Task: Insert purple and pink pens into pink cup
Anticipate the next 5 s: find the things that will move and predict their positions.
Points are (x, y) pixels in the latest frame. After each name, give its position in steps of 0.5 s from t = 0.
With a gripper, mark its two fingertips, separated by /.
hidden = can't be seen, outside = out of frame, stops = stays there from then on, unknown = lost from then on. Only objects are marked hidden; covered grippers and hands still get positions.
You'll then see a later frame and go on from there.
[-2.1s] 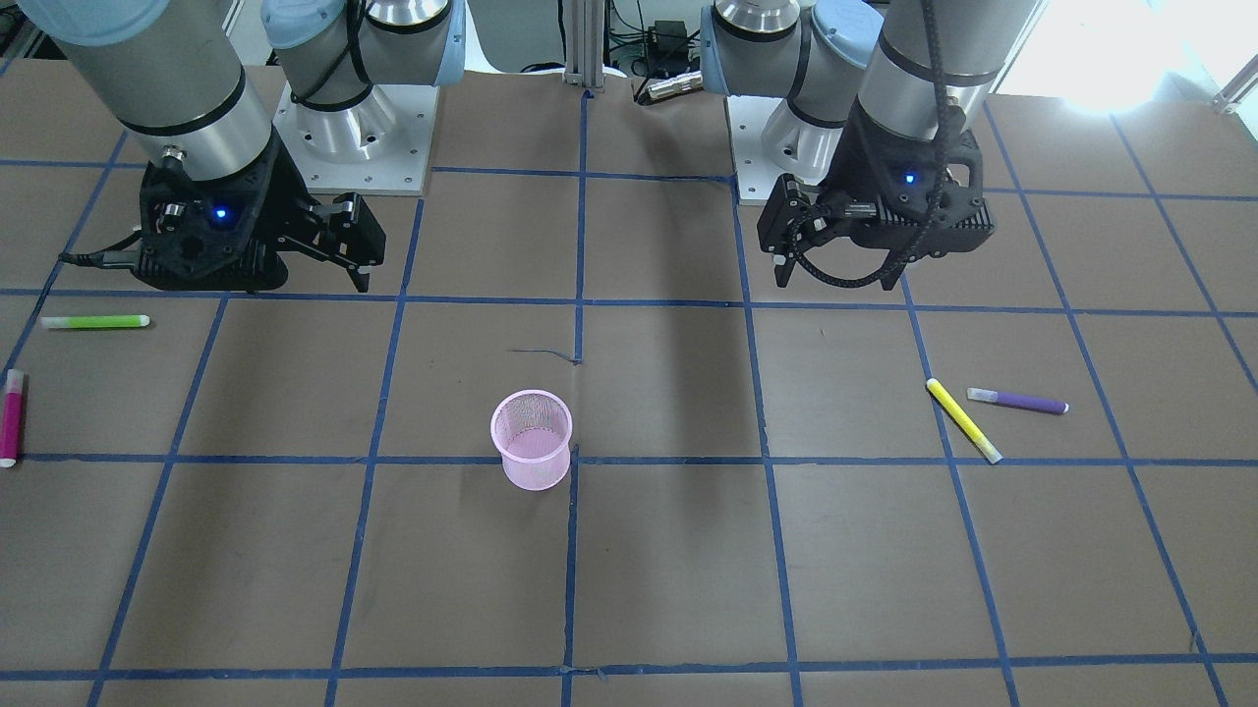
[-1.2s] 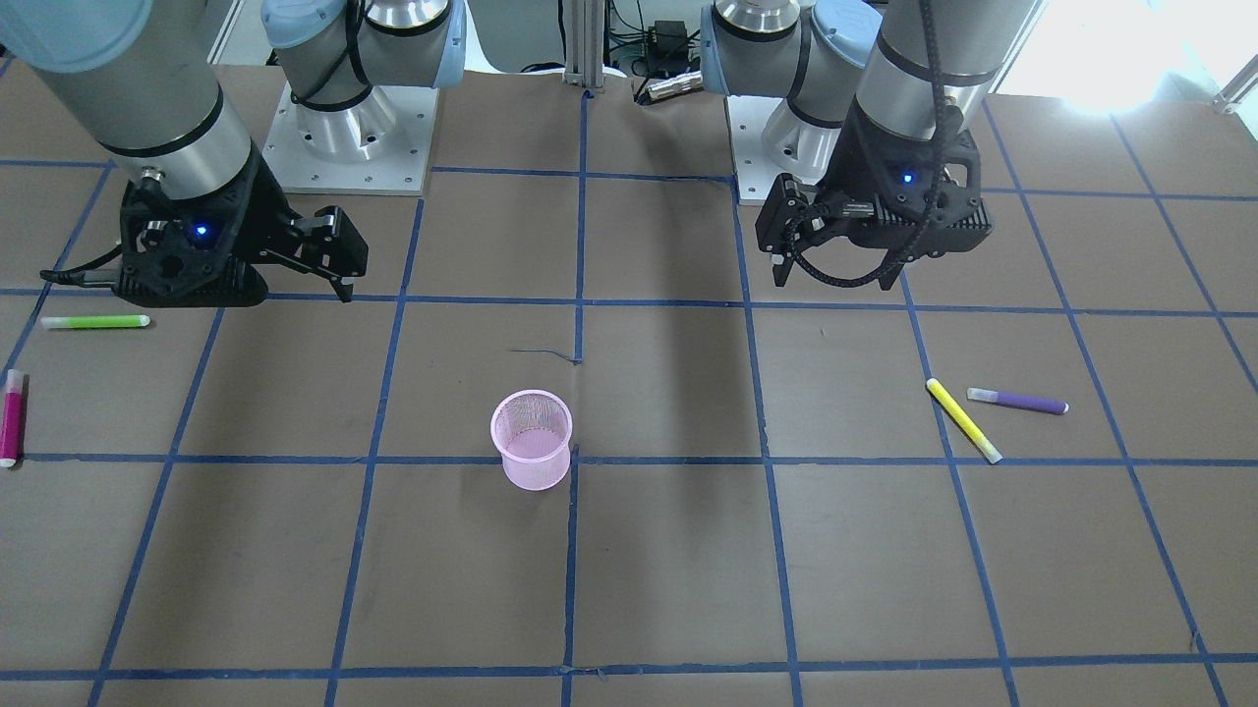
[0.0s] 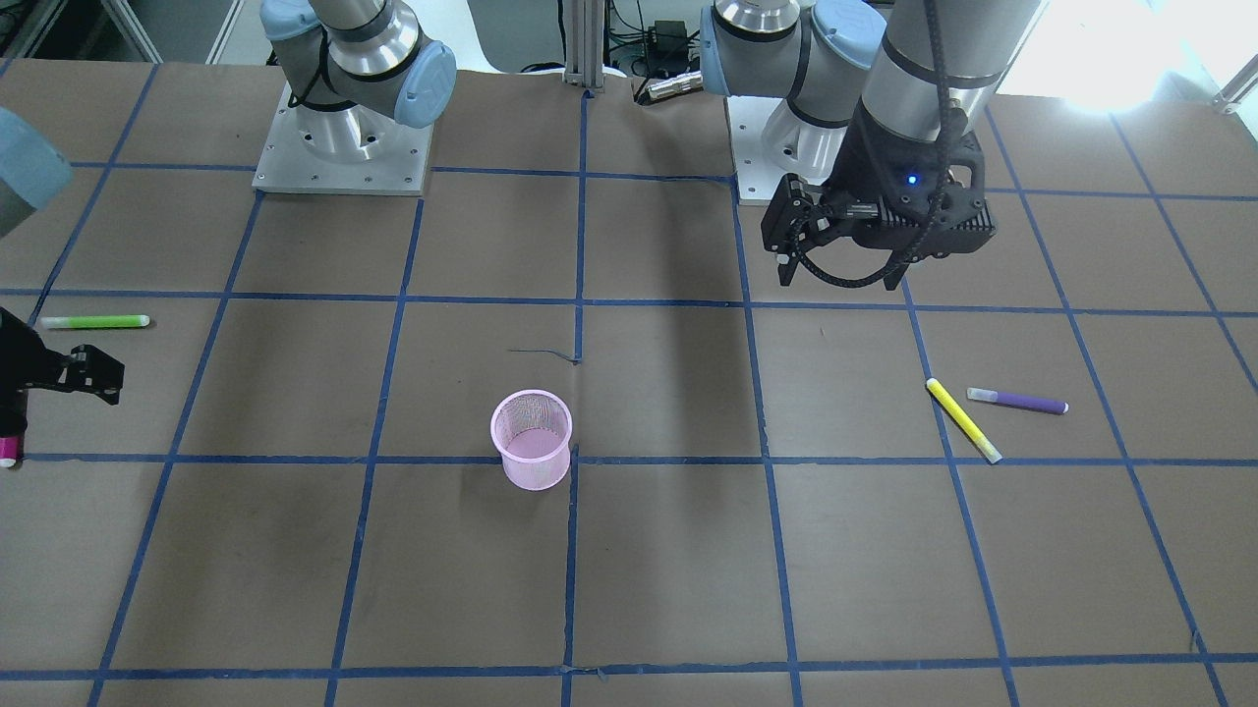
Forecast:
pink pen: (12, 418) (12, 418) (12, 418) (12, 418) (13, 420) (14, 423) (58, 427) (298, 429) (483, 417) (548, 418) (542, 425)
purple pen: (1018, 401) (1018, 401) (1018, 401) (1018, 401) (1018, 401) (1018, 401) (1018, 402) (1020, 411) (1041, 408) (1052, 396) (998, 373)
robot's left gripper: (885, 286)/(790, 282) (994, 306)/(901, 284) (1090, 326)/(1016, 286) (1079, 369)/(1027, 316) (1059, 400)/(1026, 342) (1053, 433)/(1024, 376) (1044, 436)/(1020, 389) (1030, 417)/(1024, 405) (1051, 410)/(1048, 404) (1077, 397)/(1073, 390) (1017, 370)/(1012, 363)
robot's right gripper: (116, 395)/(29, 402) (44, 421)/outside (38, 428)/outside (38, 436)/outside (21, 443)/(2, 448) (11, 446)/outside (71, 449)/(53, 456) (318, 446)/(301, 455) (537, 425)/(520, 433) (570, 439)/(555, 447) (566, 435)/(551, 442)

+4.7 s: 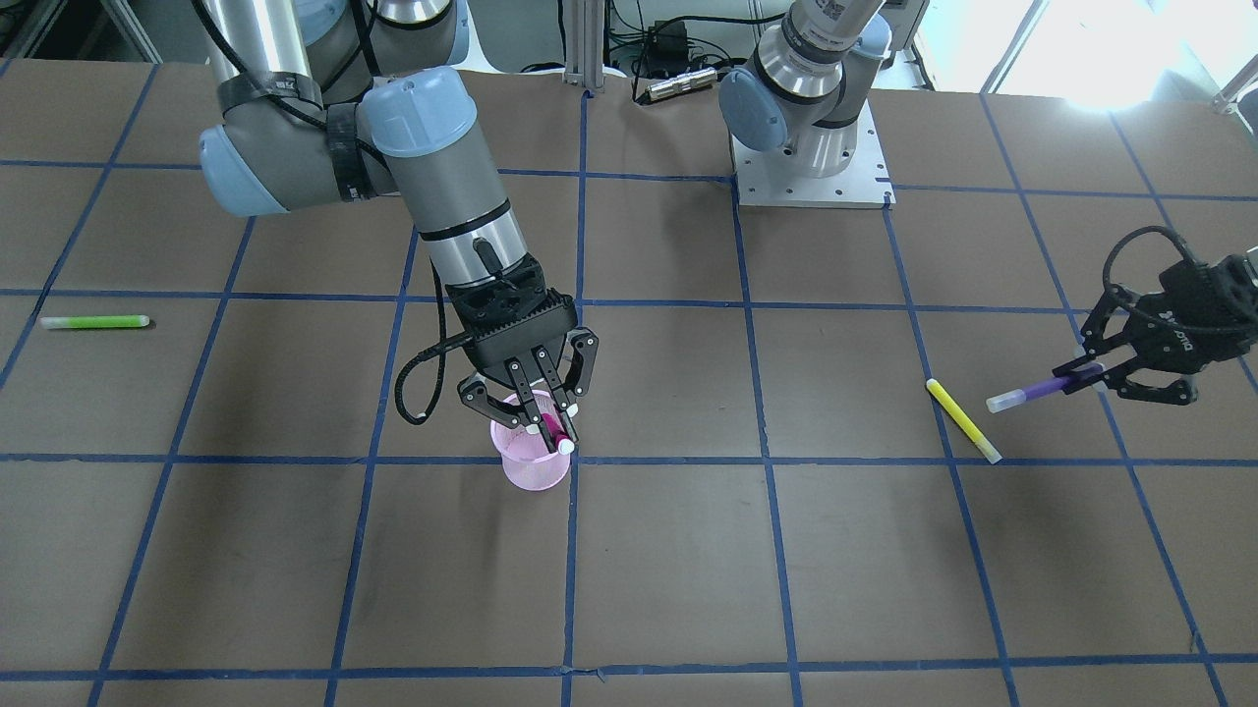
pink pen: (548, 420) (538, 429) (527, 438) stops
purple pen: (1044, 389) (965, 361) (886, 332) (789, 341) (686, 361) (602, 377) (569, 382) (564, 388) (558, 395) (550, 406) (541, 418)
robot's left gripper: (1060, 387)/(1056, 380) (984, 353)/(979, 346) (904, 322)/(899, 315) (815, 324)/(809, 318) (704, 343)/(698, 337) (622, 364)/(618, 358) (579, 376)/(576, 371) (572, 384)/(570, 378) (568, 390)/(566, 385) (566, 404)/(558, 384) (576, 411)/(550, 352)
robot's right gripper: (569, 437)/(554, 445) (563, 436)/(549, 443) (551, 439)/(524, 450) (512, 448)/(428, 472) (417, 441)/(331, 453) (329, 350)/(233, 354) (317, 314)/(217, 317) (303, 322)/(203, 325) stops

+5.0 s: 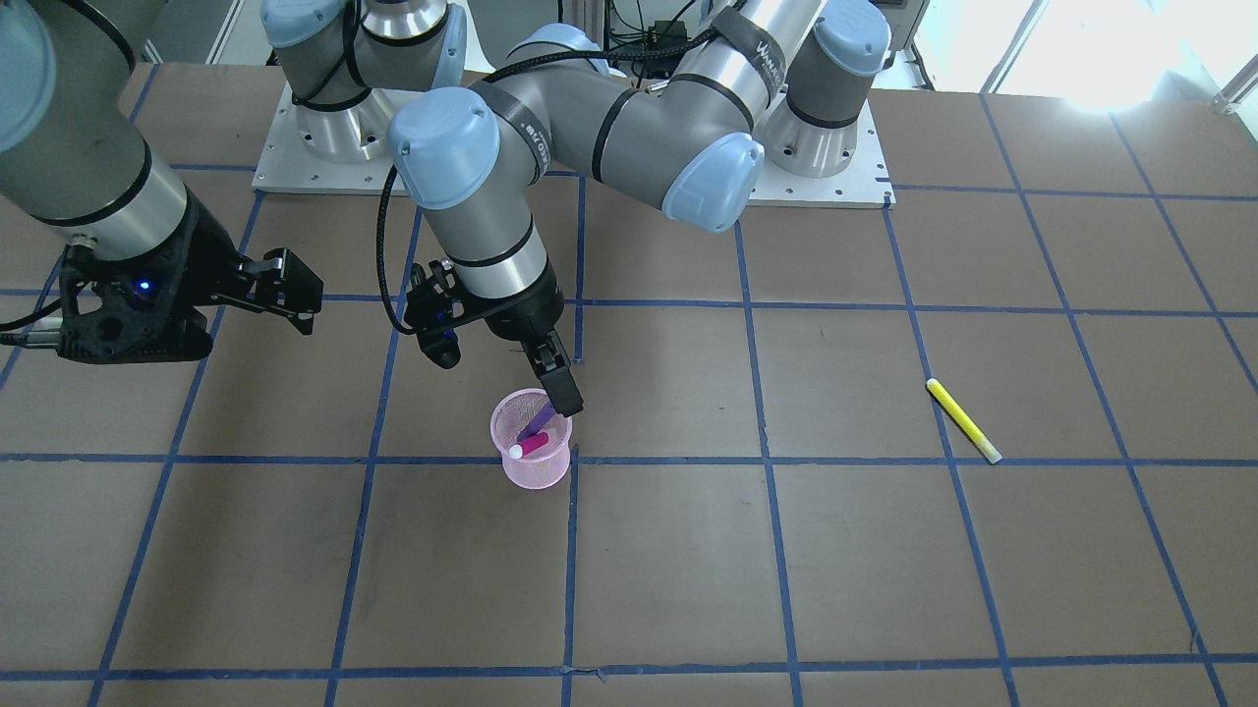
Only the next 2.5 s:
robot's left gripper: (576, 411)/(550, 353) (683, 392)/(628, 338) (855, 337)/(763, 305) (890, 284)/(794, 276) (903, 275)/(811, 271) (905, 274)/(813, 269)
robot's right gripper: (307, 325)/(210, 329) (309, 320)/(211, 319) (338, 294)/(239, 291) (342, 278)/(240, 273) (337, 263)/(232, 260) (342, 266)/(236, 264)

